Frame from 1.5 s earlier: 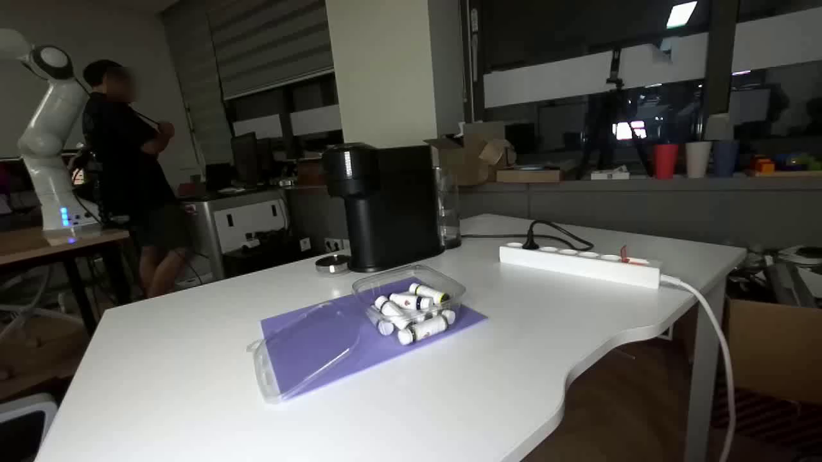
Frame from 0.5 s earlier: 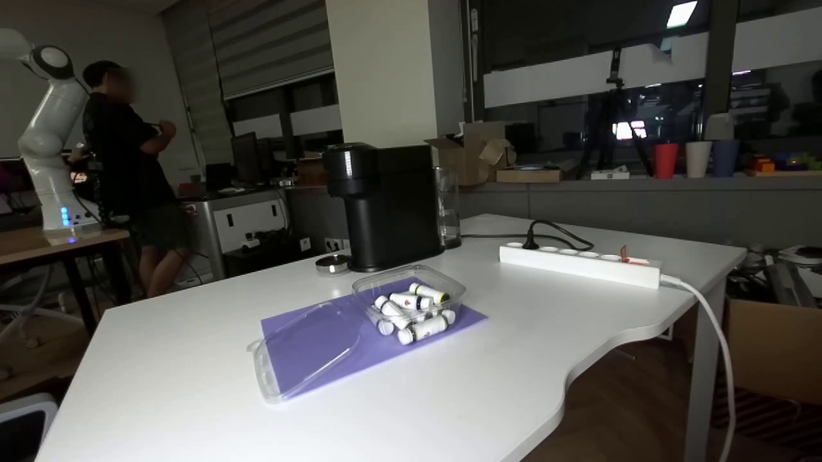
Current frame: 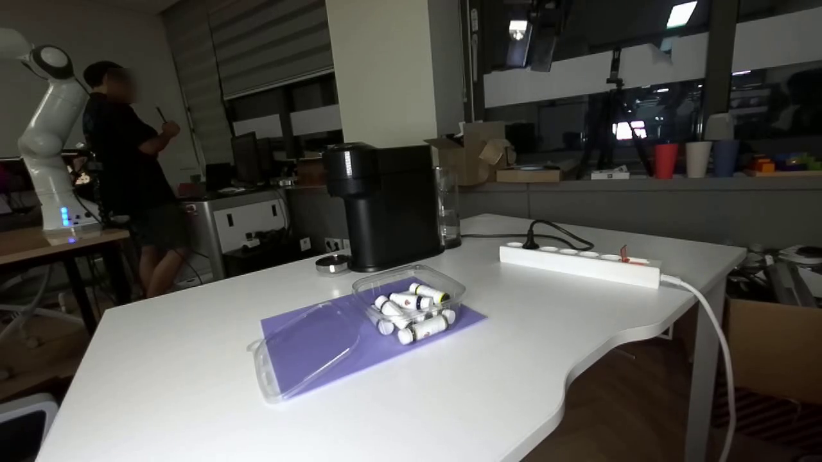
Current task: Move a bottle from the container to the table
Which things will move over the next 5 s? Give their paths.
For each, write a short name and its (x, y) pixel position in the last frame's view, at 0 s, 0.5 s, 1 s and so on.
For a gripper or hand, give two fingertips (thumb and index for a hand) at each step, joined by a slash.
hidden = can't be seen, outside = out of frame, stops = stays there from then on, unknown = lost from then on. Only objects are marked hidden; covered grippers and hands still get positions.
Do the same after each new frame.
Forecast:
gripper: (536, 70)/(515, 67) (516, 114)/(501, 112) (518, 108)/(503, 106) (511, 112)/(495, 111) (472, 134)/(447, 140) (439, 193)/(413, 204) (425, 231)/(402, 245) (422, 233)/(400, 248) (423, 258)/(405, 276) (416, 281)/(400, 298) (405, 294)/(397, 302)

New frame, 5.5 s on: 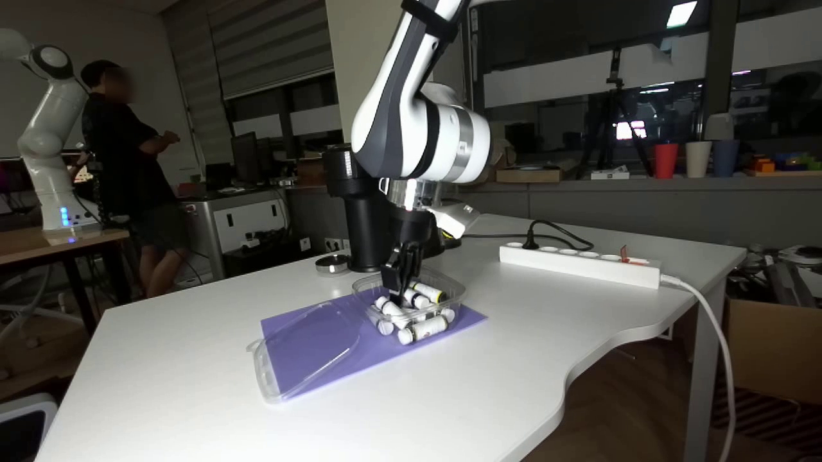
white bottle with dark blue band: (415, 298) (414, 294) (413, 291) (407, 295) (399, 298) (397, 299) (396, 293) (395, 281) (394, 270) (407, 243) (420, 236)
person's hand: (172, 132)/(180, 139) (171, 133)/(178, 139) (171, 134)/(177, 139) (172, 136)/(179, 141) (176, 142)/(184, 149) (179, 169)/(180, 178) (184, 186)/(184, 194) (192, 187)/(196, 193) (199, 188)/(208, 191) (213, 192)/(224, 195) (213, 191)/(224, 195)
gripper: (398, 302)/(396, 304) (393, 288)/(382, 301) (402, 274)/(381, 295) (407, 274)/(386, 293) (410, 256)/(388, 272) (408, 260)/(386, 277) (403, 284)/(387, 300) (394, 295)/(388, 301) (392, 272)/(385, 277) (407, 239)/(406, 243) (418, 235)/(419, 239)

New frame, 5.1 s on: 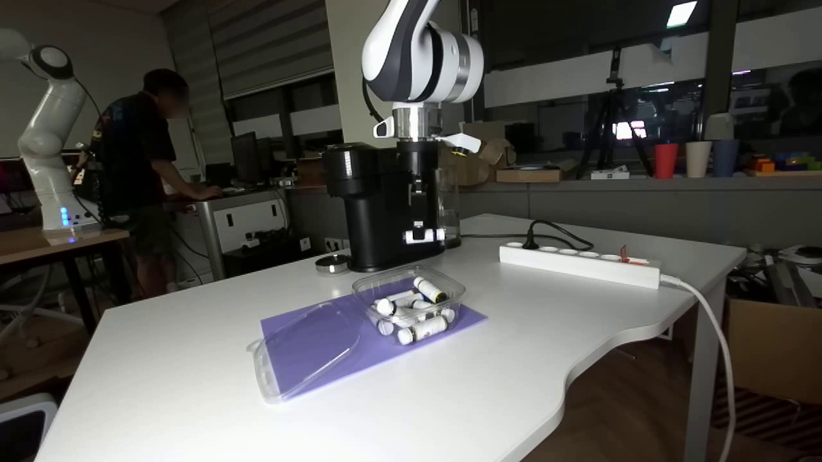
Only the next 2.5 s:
white bottle with dark blue band: (424, 235) (422, 243) (410, 251) (403, 269) (398, 280) (398, 280)
gripper: (418, 235)/(419, 239) (416, 243)/(417, 247) (403, 249)/(405, 254) (397, 268)/(399, 273) (392, 276)/(396, 282) (390, 250)/(398, 260)

